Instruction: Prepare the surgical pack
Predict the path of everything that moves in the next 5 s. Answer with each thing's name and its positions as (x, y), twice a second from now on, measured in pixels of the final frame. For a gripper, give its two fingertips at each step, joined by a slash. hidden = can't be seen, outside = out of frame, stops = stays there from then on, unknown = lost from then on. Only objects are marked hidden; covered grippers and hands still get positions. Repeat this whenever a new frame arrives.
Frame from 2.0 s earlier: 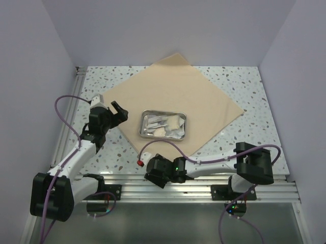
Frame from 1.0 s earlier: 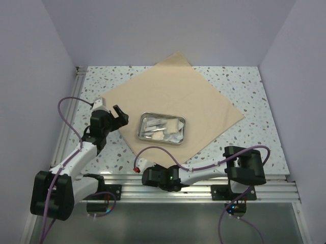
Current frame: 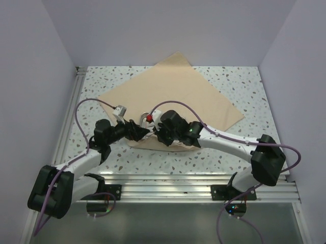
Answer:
metal tray of surgical supplies: (161, 128) (161, 128) (162, 128) (162, 128) (162, 128) (162, 127) (162, 125) (162, 123) (162, 120) (162, 118) (162, 117)
robot's left gripper: (140, 126)/(149, 130) (145, 130)/(152, 135) (153, 133)/(153, 133) (153, 133)/(153, 133) (153, 133)/(153, 133) (140, 119)/(151, 121) (133, 109)/(146, 108) (137, 102)/(147, 101) (146, 102)/(152, 102) (149, 99)/(154, 99) (149, 98)/(154, 98)
robot's right gripper: (159, 139)/(159, 139) (161, 134)/(161, 133) (156, 134)/(161, 128) (155, 129)/(160, 123) (158, 127)/(158, 127) (160, 117)/(160, 117) (161, 113)/(161, 113) (162, 108)/(162, 108) (163, 104)/(163, 104) (163, 102)/(165, 102) (163, 101)/(166, 100)

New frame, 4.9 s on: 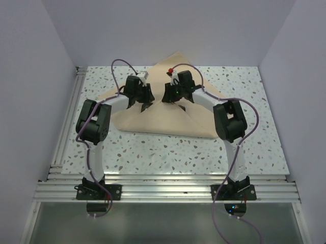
metal tray of surgical supplies: (162, 117) (162, 117) (162, 117) (162, 116) (165, 120) (168, 124) stops
robot's left gripper: (150, 99)/(154, 99) (149, 98)/(153, 98) (148, 98)/(152, 98) (150, 99)/(153, 99) (151, 102)/(153, 102) (139, 109)/(147, 109) (95, 104)/(105, 98) (92, 117)/(100, 111) (97, 115)/(98, 115) (110, 104)/(110, 104) (106, 104)/(106, 104)
robot's right gripper: (163, 101)/(166, 100) (163, 100)/(166, 100) (163, 97)/(163, 97) (166, 99)/(166, 99) (163, 105)/(163, 105) (166, 113)/(166, 113) stops

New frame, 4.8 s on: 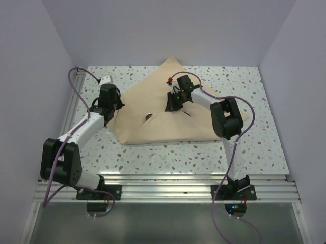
beige wrapping cloth: (172, 109) (171, 109) (171, 109) (171, 109) (171, 109) (171, 109) (171, 109) (172, 109) (175, 109) (180, 108) (185, 108)
robot's left gripper: (118, 101)/(118, 101) (97, 110)/(97, 110) (96, 116)/(103, 113) (89, 119)/(101, 112) (93, 119)/(101, 114) (98, 114)/(103, 110) (102, 111)/(102, 111) (109, 109)/(109, 109) (134, 105)/(134, 105) (153, 99)/(153, 99) (174, 88)/(174, 88)

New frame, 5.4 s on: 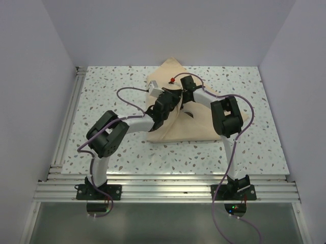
robot's left gripper: (181, 90)/(181, 90) (178, 89)/(178, 89) (177, 87)/(177, 87) (178, 88)/(178, 88) (178, 88)/(178, 88) (181, 92)/(181, 92) (188, 94)/(196, 89) (160, 87)/(170, 87) (156, 120)/(158, 120) (157, 128)/(158, 128) (159, 132)/(159, 132)
robot's right gripper: (165, 113)/(165, 113) (165, 113)/(165, 113) (165, 112)/(165, 112) (165, 110)/(166, 110) (165, 97)/(169, 99) (183, 90)/(189, 93) (202, 84)/(211, 88) (190, 107)/(200, 111) (188, 109)/(195, 112) (191, 109)/(191, 109) (192, 106)/(192, 106)

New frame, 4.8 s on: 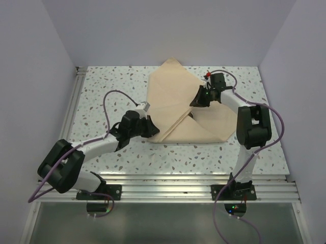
beige wrapping cloth: (185, 107) (186, 108) (186, 108) (186, 108) (186, 108) (185, 107) (184, 107) (179, 105) (173, 104) (169, 104) (167, 104)
robot's left gripper: (158, 130)/(159, 130) (162, 136)/(163, 136) (162, 135)/(162, 135) stops
robot's right gripper: (191, 105)/(191, 105) (194, 104)/(200, 107) (239, 104)/(246, 109) (242, 112)/(249, 118) (244, 115)/(247, 118) (243, 115)/(243, 115) (226, 98)/(226, 98) (200, 93)/(201, 93) (159, 99)/(159, 99) (147, 109)/(147, 109) (136, 110)/(144, 111)

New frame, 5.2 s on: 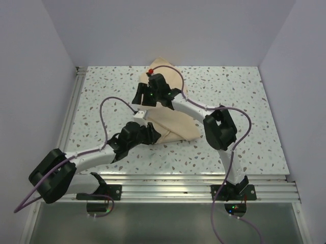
beige wrapping cloth: (167, 104) (167, 104) (167, 104) (170, 104) (171, 107) (171, 112) (171, 116) stops
robot's left gripper: (154, 133)/(160, 134) (138, 113)/(150, 112) (141, 117)/(148, 116) (145, 115)/(145, 115) (145, 116)/(145, 116) (147, 125)/(147, 125) (138, 132)/(147, 131) (131, 120)/(140, 118) (147, 104)/(147, 104) (148, 115)/(148, 115) (148, 115)/(148, 115)
robot's right gripper: (133, 102)/(142, 103) (174, 87)/(186, 90) (185, 117)/(198, 120) (185, 126)/(193, 127) (182, 135)/(190, 136) (186, 144)/(194, 145) (190, 147)/(202, 148) (191, 117)/(199, 118) (188, 101)/(188, 101) (187, 114)/(187, 114) (188, 112)/(189, 112)

